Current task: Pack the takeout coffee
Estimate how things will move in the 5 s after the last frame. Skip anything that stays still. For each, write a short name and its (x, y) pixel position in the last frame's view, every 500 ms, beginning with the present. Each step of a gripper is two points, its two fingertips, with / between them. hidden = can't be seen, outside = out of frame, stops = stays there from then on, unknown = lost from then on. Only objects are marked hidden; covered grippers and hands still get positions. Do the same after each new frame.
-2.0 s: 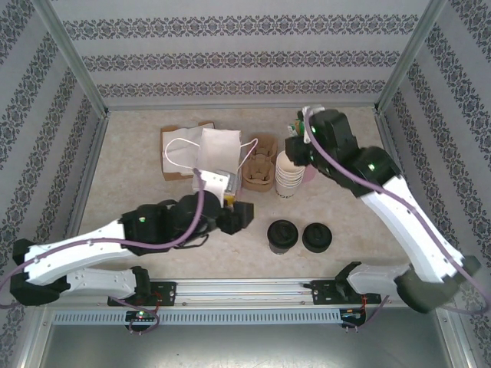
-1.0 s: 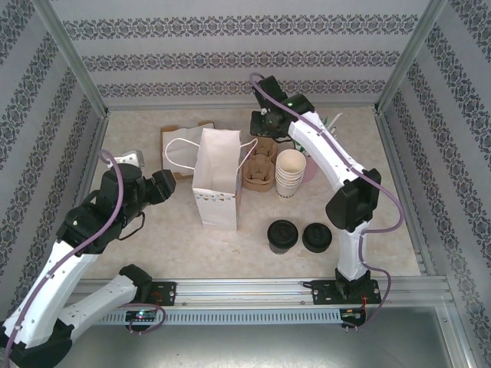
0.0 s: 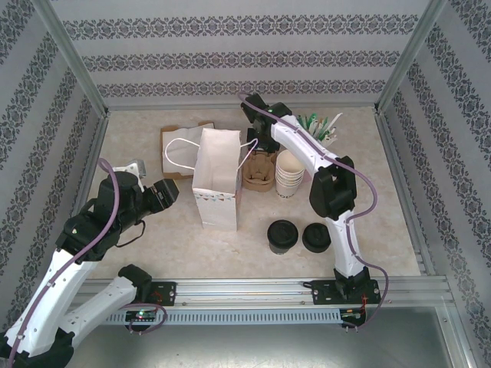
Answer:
paper gift bag: (218, 179) (218, 179) (218, 179) (218, 179) (218, 179) (217, 179) (217, 179) (217, 179) (219, 180) (225, 181) (232, 183)
brown pulp cup carrier: (259, 162) (259, 162) (259, 162) (259, 162) (259, 160) (260, 147) (263, 130) (275, 108) (274, 103) (258, 113) (236, 127)
robot's left gripper: (157, 192)/(175, 186) (158, 193)/(176, 186) (158, 193)/(176, 186) (159, 193)/(177, 186) (159, 193)/(176, 186) (147, 193)/(164, 186) (135, 202)/(147, 195) (169, 214)/(180, 207) (188, 213)/(197, 206) (199, 216)/(208, 210) (214, 224)/(224, 219)
robot's right gripper: (256, 148)/(266, 149) (255, 153)/(266, 154) (255, 156)/(267, 157) (255, 159)/(265, 160) (256, 156)/(265, 157) (255, 142)/(265, 143) (259, 121)/(270, 123) (271, 106)/(282, 107) (267, 104)/(280, 104) (252, 115)/(265, 113) (232, 130)/(243, 126)

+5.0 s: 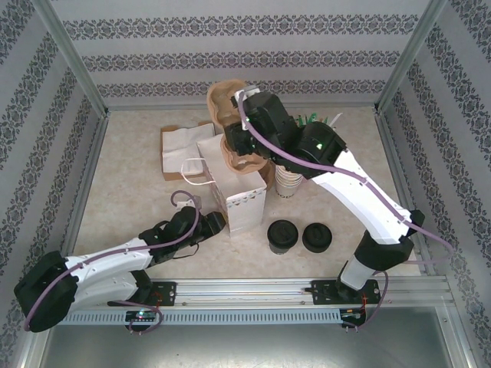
brown pulp cup carrier: (236, 127) (221, 141) (223, 153) (226, 155) (229, 157) (232, 159) (232, 161) (232, 162) (232, 164) stops
robot's left gripper: (214, 224)/(224, 219) (220, 220)/(230, 216) (201, 213)/(214, 208) (187, 205)/(205, 201) (173, 192)/(192, 188) (160, 179)/(180, 173) (160, 160)/(184, 155) (175, 150)/(198, 150) (178, 149)/(198, 149) (179, 147)/(198, 147) (178, 146)/(197, 145)
robot's right gripper: (231, 130)/(243, 126) (217, 146)/(227, 141) (217, 157)/(226, 151) (225, 156)/(234, 151) (226, 155)/(235, 151) (227, 163)/(235, 158) (229, 167)/(237, 162) (229, 167)/(237, 163) (229, 168)/(237, 164) (229, 171)/(236, 166) (226, 172)/(234, 167)

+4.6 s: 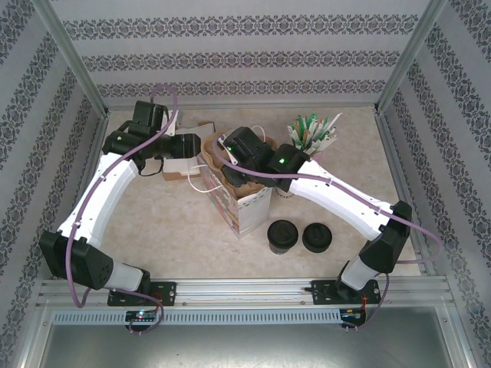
brown pulp cup carrier: (232, 166) (233, 168) (233, 169) (233, 172) (234, 174) (234, 176) (234, 178) (234, 180) (234, 182) hidden hidden
robot's right gripper: (228, 171)/(236, 166) (227, 173)/(234, 168) (230, 175)/(237, 170) (232, 179)/(239, 174) (229, 182)/(236, 177) (232, 183)/(238, 179) (233, 186)/(239, 182) (233, 189)/(239, 185) (232, 194)/(238, 191) (231, 200)/(237, 197) (231, 204)/(237, 201)

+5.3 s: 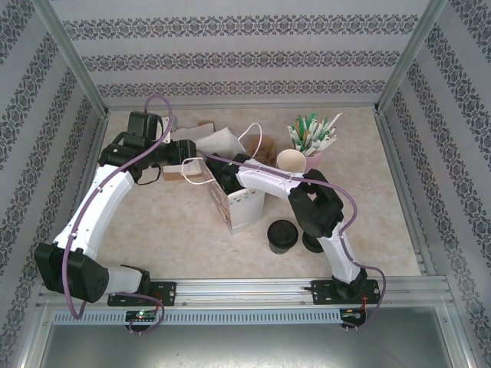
robot's left gripper: (177, 152)/(194, 151) (177, 152)/(194, 151) (178, 152)/(194, 151) (178, 152)/(194, 151) (177, 152)/(193, 150) (177, 151)/(193, 150) (179, 152)/(192, 149) (187, 157)/(200, 155) (169, 162)/(192, 163) (175, 128)/(198, 136) (198, 127)/(213, 136)
robot's right gripper: (232, 207)/(238, 204) (231, 207)/(238, 204) (228, 205)/(242, 200) (221, 188)/(238, 183) (218, 164)/(236, 159) (226, 156)/(246, 150) (272, 188)/(295, 179) (286, 214)/(308, 207) (281, 227)/(305, 218) stops

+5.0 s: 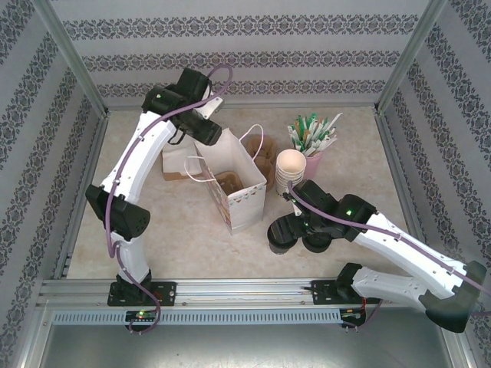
paper gift bag: (231, 182) (232, 182) (225, 191) (217, 199) (213, 197) (213, 196) (219, 195) stops
brown pulp cup carrier: (233, 190) (234, 190) (227, 201) (221, 212) (217, 211) (217, 210) stops
black lidded coffee cup: (282, 236) (282, 236) (282, 236) (282, 236) (282, 236) (282, 236) (282, 236) (282, 236) (282, 236) (282, 236) (284, 224)
robot's left gripper: (198, 127)/(213, 137) (209, 137)/(212, 139) (203, 147)/(203, 147) (180, 175)/(181, 175) (172, 179)/(173, 179) (174, 174)/(175, 174) (181, 172)/(181, 172) (174, 169)/(186, 170) (169, 169)/(181, 170) (167, 169)/(179, 169) (151, 163)/(160, 162)
robot's right gripper: (278, 230)/(302, 220) (280, 231)/(303, 222) (281, 231)/(304, 221) (276, 236)/(297, 224) (273, 237)/(297, 223) (271, 237)/(296, 222) (271, 237)/(295, 224) (271, 237)/(294, 226) (271, 237)/(292, 226) (272, 237)/(292, 227) (278, 230)/(296, 221)

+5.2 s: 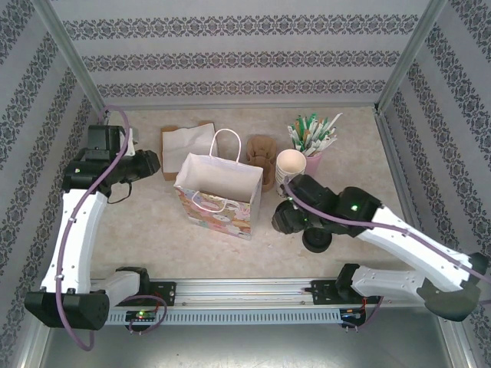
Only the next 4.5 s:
paper gift bag: (219, 195) (219, 195) (219, 195) (219, 196) (223, 199) (232, 205) (237, 210) stops
brown pulp cup carrier: (221, 209) (221, 209) (221, 209) (221, 209) (224, 211) (232, 215) (237, 218) stops
black lidded coffee cup: (286, 216) (269, 201) (251, 187) (237, 178) (236, 190) (241, 197) (248, 200) (250, 205) (251, 210) (252, 212)
robot's left gripper: (148, 165)/(157, 162) (163, 184)/(172, 180) (176, 185)/(184, 181) (179, 183)/(188, 179) (186, 187)/(195, 185) (199, 192)/(208, 190) (199, 195)/(208, 193) (199, 198)/(208, 196) (194, 194)/(205, 192) (178, 176)/(197, 174)
robot's right gripper: (282, 218)/(301, 209) (291, 185)/(311, 172) (259, 170)/(277, 154) (238, 183)/(252, 166) (235, 196)/(247, 180) (237, 203)/(249, 186) (242, 204)/(254, 187) (243, 209)/(254, 192) (245, 214)/(256, 197) (242, 217)/(253, 201)

